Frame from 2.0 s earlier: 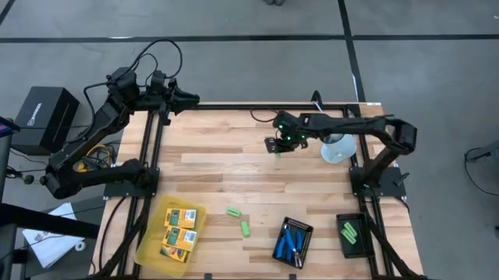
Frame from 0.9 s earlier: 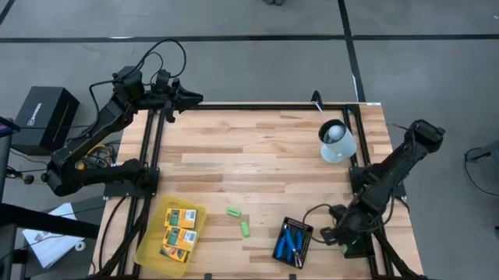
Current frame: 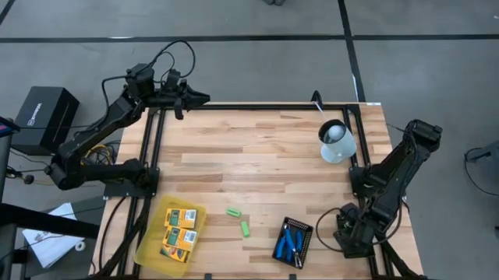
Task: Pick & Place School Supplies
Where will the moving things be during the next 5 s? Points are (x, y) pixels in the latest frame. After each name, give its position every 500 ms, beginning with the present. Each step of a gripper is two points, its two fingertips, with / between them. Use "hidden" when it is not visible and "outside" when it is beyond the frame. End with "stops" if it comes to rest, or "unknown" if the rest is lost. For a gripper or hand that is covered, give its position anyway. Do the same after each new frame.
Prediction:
robot's left gripper: (210, 97)/(210, 98) (210, 101)/(210, 103) (216, 148)/(216, 148) (219, 179)/(219, 179) (227, 205)/(227, 205) (234, 209)/(234, 209) (234, 209)/(234, 209) (233, 210)/(233, 210) (234, 208)/(234, 208) (231, 204)/(231, 204) (235, 205)/(235, 205)
robot's right gripper: (352, 240)/(358, 237) (335, 237)/(347, 233) (292, 187)/(299, 187) (283, 169)/(288, 168) (283, 167)/(287, 165) (280, 167)/(284, 165) stops

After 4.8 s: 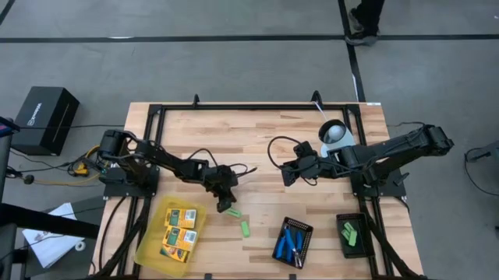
robot's left gripper: (236, 202)/(236, 202) (235, 208)/(235, 208) (234, 209)/(234, 209) (236, 207)/(236, 207) (235, 213)/(235, 213) (236, 210)/(236, 210) (235, 211)/(235, 211) (234, 212)/(234, 212) (233, 214)/(233, 214) (230, 213)/(230, 213) (234, 191)/(234, 191)

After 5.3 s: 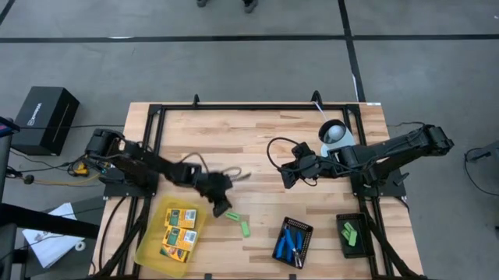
robot's left gripper: (232, 206)/(232, 206) (229, 210)/(229, 210) (233, 209)/(233, 209) (230, 215)/(230, 215) (231, 213)/(231, 213) (232, 212)/(232, 212) (231, 215)/(231, 215) (234, 202)/(234, 202) (232, 213)/(232, 213) (236, 216)/(236, 216) (235, 217)/(235, 217)

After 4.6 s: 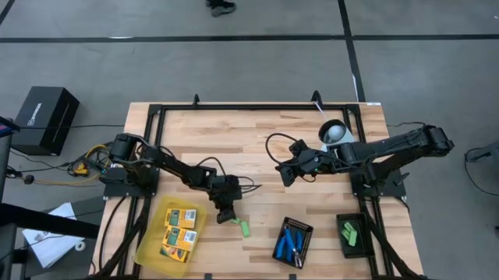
green eraser: (233, 219) (234, 219) (235, 216) (237, 212) (238, 211) (238, 211) (238, 211) (239, 212) hidden (250, 191) (279, 200)
robot's left gripper: (235, 218)/(235, 218) (235, 217)/(235, 217) (235, 215)/(235, 215) (238, 205)/(238, 205) (238, 202)/(238, 202) (233, 210)/(232, 213) (233, 201)/(230, 214) (237, 211)/(233, 221) (241, 207)/(240, 209) (249, 193)/(249, 196) (283, 199)/(283, 202)
robot's right gripper: (276, 168)/(279, 165) (275, 168)/(279, 165) (275, 168)/(279, 165) (275, 169)/(278, 166) (275, 169)/(278, 167) (275, 168)/(278, 165) (273, 166)/(276, 164) (273, 170)/(276, 167) (273, 169)/(276, 166) (271, 160)/(274, 157) (271, 148)/(274, 145)

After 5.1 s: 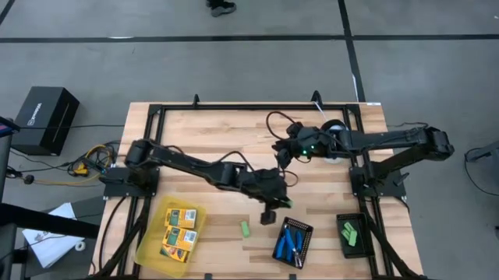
green eraser: (286, 202) (297, 209) (300, 187) (288, 143) (263, 100) (268, 114) (274, 117) (268, 107) (265, 104) (268, 106) (271, 107)
robot's left gripper: (290, 201)/(290, 204) (300, 208)/(300, 210) (298, 205)/(298, 207) (297, 139)/(297, 141) (257, 87)/(258, 89) (274, 116)/(274, 118) (276, 108)/(276, 110) (268, 100)/(268, 102) (265, 94)/(265, 96) (266, 97)/(266, 99) (275, 101)/(275, 103)
robot's right gripper: (272, 146)/(275, 143) (273, 136)/(277, 132) (288, 138)/(291, 135) (287, 137)/(290, 134) (263, 113)/(264, 110) (265, 107)/(265, 99) (263, 111)/(263, 105) (264, 110)/(264, 102) (268, 116)/(264, 108) stops

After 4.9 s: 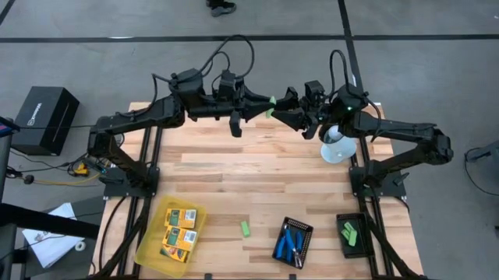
green eraser: (271, 107) (272, 107) (273, 107) (275, 105) (275, 105) (275, 105) (275, 106) (277, 109) (312, 177) (333, 205) (349, 228)
robot's left gripper: (275, 102)/(275, 104) (273, 96)/(273, 98) (273, 99)/(274, 101) (274, 97)/(274, 99) (276, 100)/(276, 102) (276, 100)/(276, 102) (275, 93)/(275, 99) (226, 60)/(227, 71) (208, 67)/(210, 77) (217, 71)/(219, 81) (233, 81)/(235, 91)
robot's right gripper: (271, 113)/(267, 106) (273, 115)/(267, 108) (272, 114)/(267, 108) (271, 113)/(268, 108) (271, 112)/(268, 107) (269, 110)/(268, 108) (268, 111)/(267, 109) (273, 114)/(272, 111) (310, 179)/(311, 177) (344, 232)/(345, 230) (355, 244)/(357, 243)

